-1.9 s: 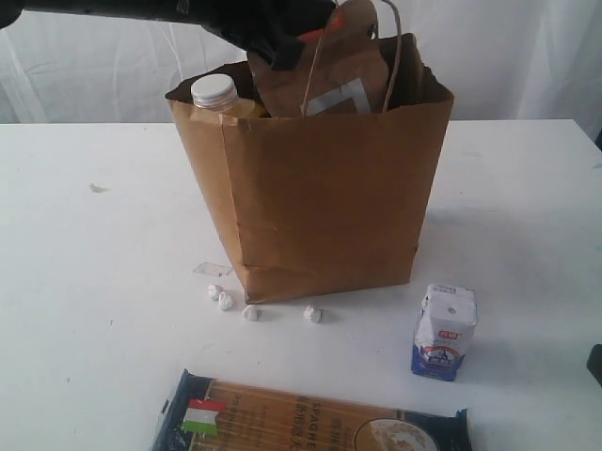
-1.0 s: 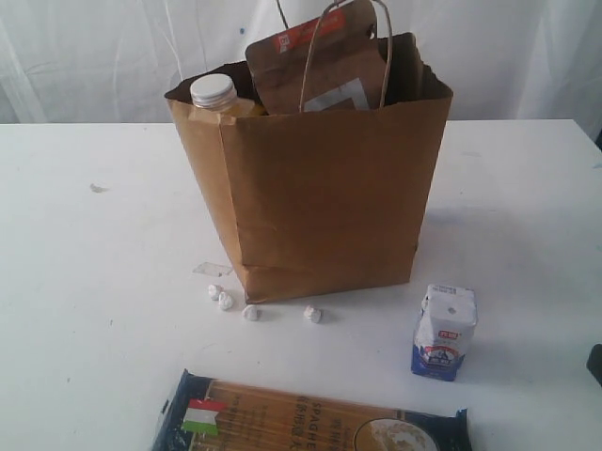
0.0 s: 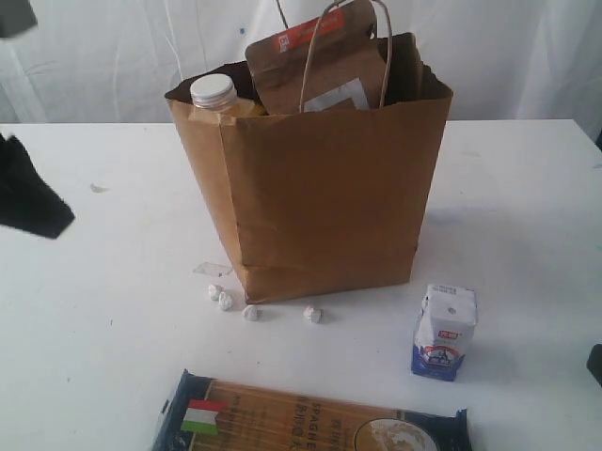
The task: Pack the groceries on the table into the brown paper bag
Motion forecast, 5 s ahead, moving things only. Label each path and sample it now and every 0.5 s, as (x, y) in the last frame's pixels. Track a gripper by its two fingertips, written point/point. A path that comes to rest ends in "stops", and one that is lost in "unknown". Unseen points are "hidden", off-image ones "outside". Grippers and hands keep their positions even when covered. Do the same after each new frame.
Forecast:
small white wrapped candy: (214, 291) (214, 291) (214, 291) (214, 291) (214, 291) hidden hidden hidden hidden (164, 233) (118, 179)
small white wrapped candy: (225, 301) (225, 301) (225, 301) (225, 301) (225, 301) (224, 301) (221, 302) (218, 308) (219, 312) stops
robot's left gripper: (30, 197)/(72, 224) (81, 244)/(127, 261) (133, 266)/(170, 277) (166, 275)/(202, 275) (169, 280)/(214, 278) (197, 280)/(241, 278) (199, 283)/(239, 281) (211, 296)/(231, 295) (210, 284)/(222, 285) (156, 244)/(168, 245) (90, 53)/(103, 51)

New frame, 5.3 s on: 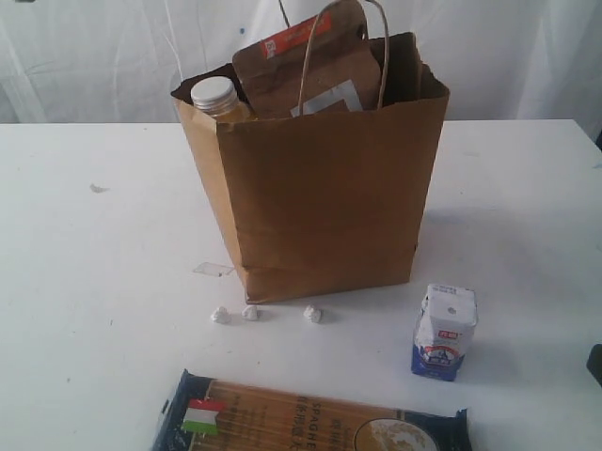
small white wrapped candy: hidden hidden hidden (361, 59) (357, 71) hidden hidden hidden hidden hidden hidden
robot's left gripper: outside outside outside (366, 38)/(375, 41) (353, 45)/(373, 50) (347, 46)/(385, 51) (284, 41)/(307, 50) (119, 23)/(147, 35) (39, 191)/(68, 206) (118, 278)/(154, 284) (151, 291)/(199, 295)

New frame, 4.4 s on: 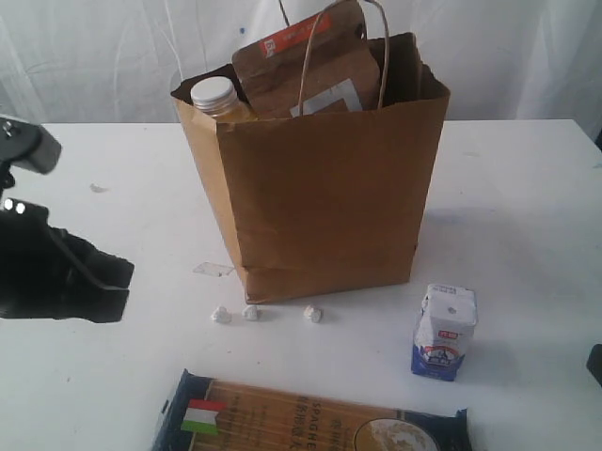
small white wrapped candy: (220, 315) (220, 315) (220, 315) (220, 315) hidden hidden hidden hidden hidden (175, 183) (239, 80)
robot's left gripper: (106, 263)/(134, 269) (141, 290)/(189, 295) (175, 300)/(221, 307) (182, 305)/(226, 313) (202, 307)/(247, 314) (207, 304)/(246, 309) (206, 313)/(250, 320) (215, 325)/(230, 327) (187, 288)/(201, 291) (154, 190)/(169, 191) (192, 75)/(207, 73)

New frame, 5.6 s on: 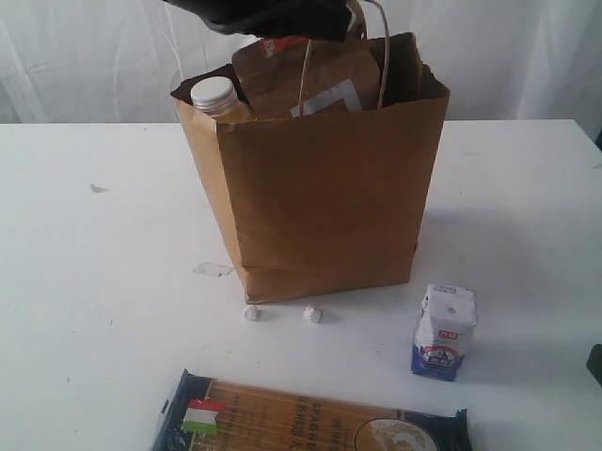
small white wrapped candy: (347, 18) (358, 72) hidden hidden hidden hidden hidden hidden hidden hidden hidden
robot's left gripper: (332, 21)/(346, 20) (348, 69)/(361, 70) (331, 70)/(380, 75) (321, 49)/(387, 51) (320, 69)/(388, 72) (340, 69)/(388, 76) (324, 54)/(373, 63) (154, 92)/(195, 118) (81, 271)/(123, 303) (130, 335)/(178, 339) (158, 330)/(217, 332)

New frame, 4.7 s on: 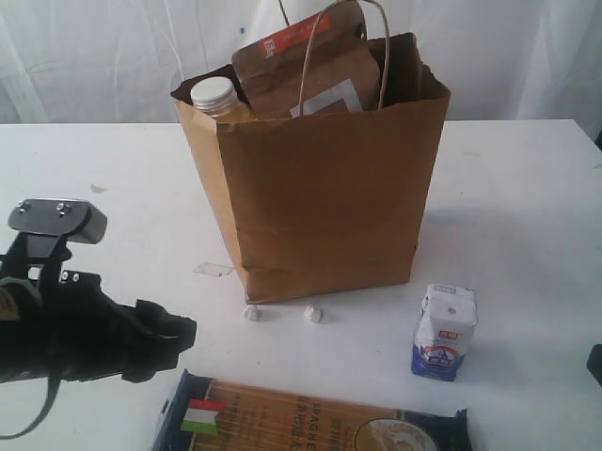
robot's left gripper: (141, 321)/(200, 323) (194, 313)/(251, 319) (217, 329)/(271, 336) (228, 318)/(271, 321) (245, 330)/(248, 330) (244, 292)/(248, 292) (248, 296)/(251, 296) (243, 316)/(254, 318) (243, 314)/(292, 319) (255, 317)/(269, 317) (243, 310)/(254, 312)

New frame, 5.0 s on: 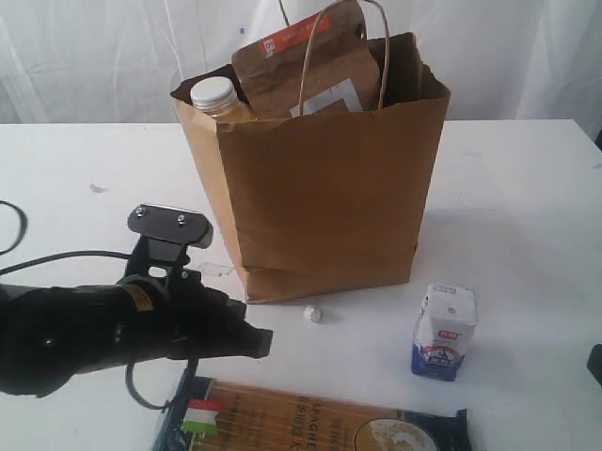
small white wrapped candy: hidden (208, 173) (243, 68) (297, 48) (355, 76) hidden hidden hidden hidden hidden hidden
robot's left gripper: (243, 310)/(254, 312) (197, 160)/(209, 161) (207, 32)/(219, 31) (313, 26)/(323, 27) (345, 67)/(355, 68) (352, 67)/(376, 70) (342, 59)/(379, 63) (343, 2)/(346, 3) (221, 18)/(225, 19) (40, 171)/(42, 173) outside

